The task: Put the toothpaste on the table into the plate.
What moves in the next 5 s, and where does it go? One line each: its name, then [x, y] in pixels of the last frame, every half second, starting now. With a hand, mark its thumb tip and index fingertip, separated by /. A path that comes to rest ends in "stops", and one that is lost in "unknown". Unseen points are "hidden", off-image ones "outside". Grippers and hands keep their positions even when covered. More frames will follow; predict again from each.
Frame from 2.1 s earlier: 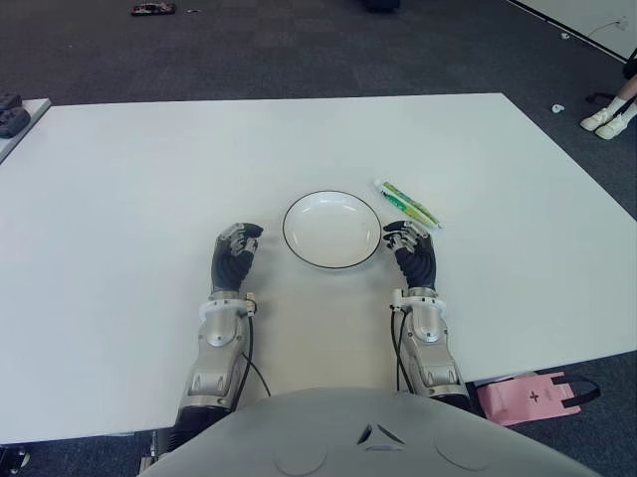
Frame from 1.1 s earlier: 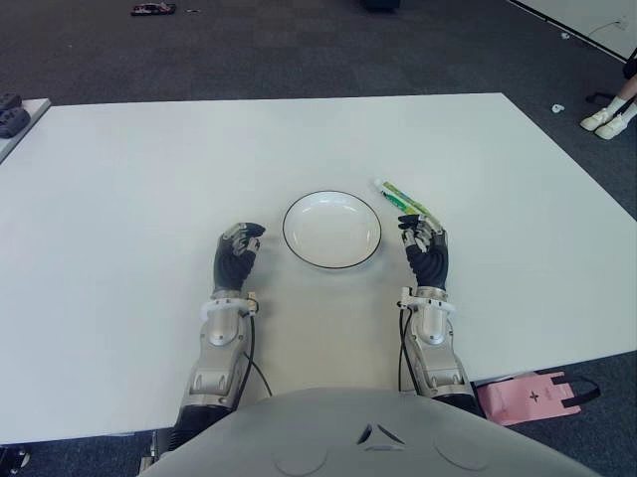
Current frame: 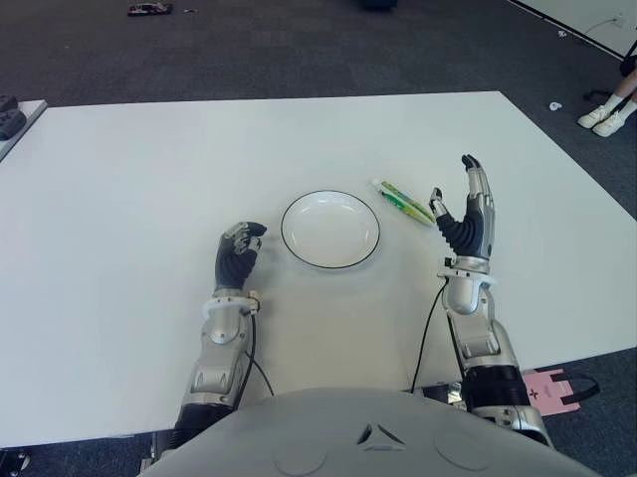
right robot hand: [436, 189]/[464, 156] [439, 168]/[457, 138] [434, 156]/[445, 129] [422, 155]/[430, 132] [411, 162]/[416, 141] [401, 177]/[403, 159] [399, 189]/[399, 172] [400, 202]/[397, 184] [399, 209]/[396, 189] [399, 208]/[398, 189] [399, 206]/[401, 188]

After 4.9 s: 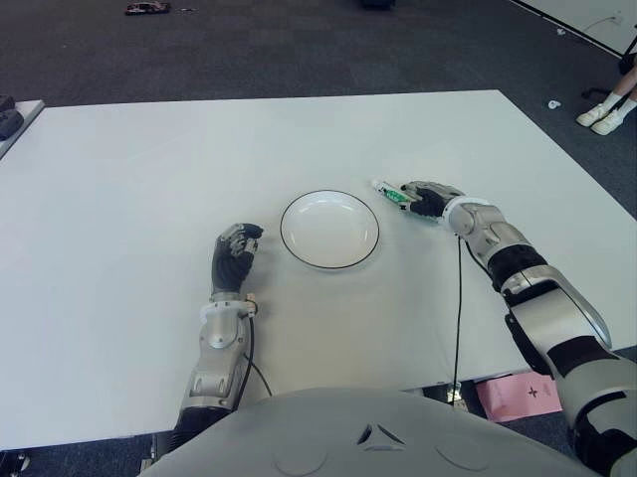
green and white toothpaste tube: [409, 202] [410, 202] [417, 200] [427, 198] [432, 198] [432, 199] [428, 201] [424, 190] [425, 178] [425, 169] [416, 164]
right robot hand: [400, 207]/[401, 189] [397, 205]/[401, 186] [403, 201]/[406, 180] [411, 196]/[413, 178] [415, 195]/[416, 180] [414, 195]/[415, 181] [411, 196]/[410, 183] [409, 182]/[403, 171] [411, 166]/[402, 154] [413, 157]/[402, 146] [406, 151]/[392, 138]

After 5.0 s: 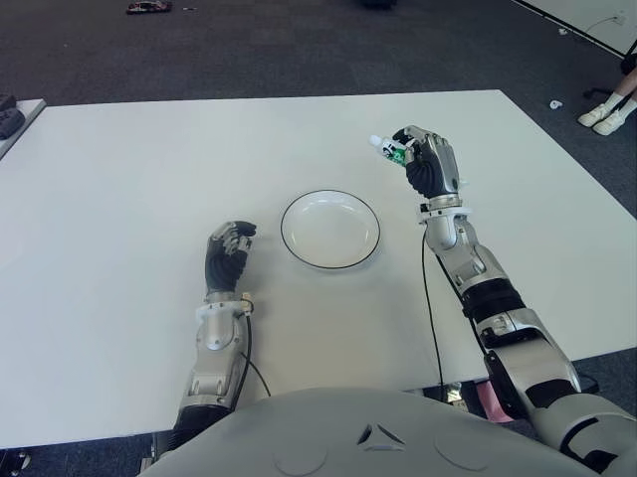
green and white toothpaste tube: [418, 163] [395, 171] [374, 181] [359, 192] [349, 203] [343, 212] [340, 216] [338, 219] [329, 231] stops
right robot hand: [407, 150]/[393, 137] [385, 159]/[369, 150] [364, 169]/[346, 163] [346, 181]/[329, 177] [335, 194]/[320, 189] [329, 205]/[315, 201] [325, 210]/[312, 204] [320, 214]/[310, 202] [308, 233]/[305, 188] [315, 247]/[313, 188] [329, 231]/[335, 180]

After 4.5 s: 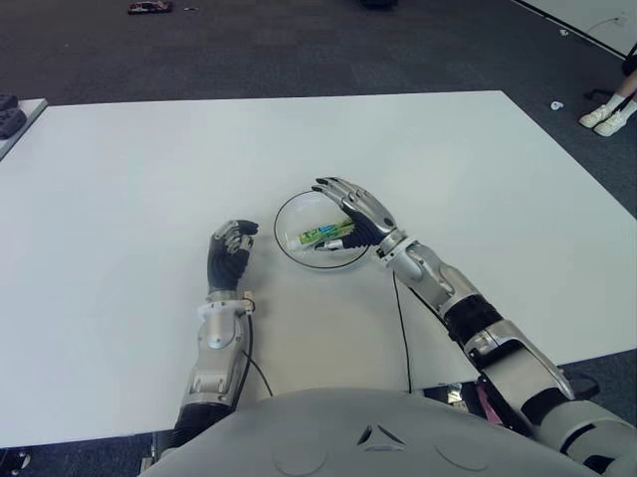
right robot hand: [315, 247]/[313, 188] [329, 231]/[335, 180] [343, 215]/[357, 172] [355, 207]/[374, 174] [364, 213]/[384, 192] [373, 212]/[393, 197] [382, 208]/[400, 197] [380, 215]/[393, 206] [382, 224]/[386, 213] [385, 226]/[385, 215] [387, 227]/[385, 217]

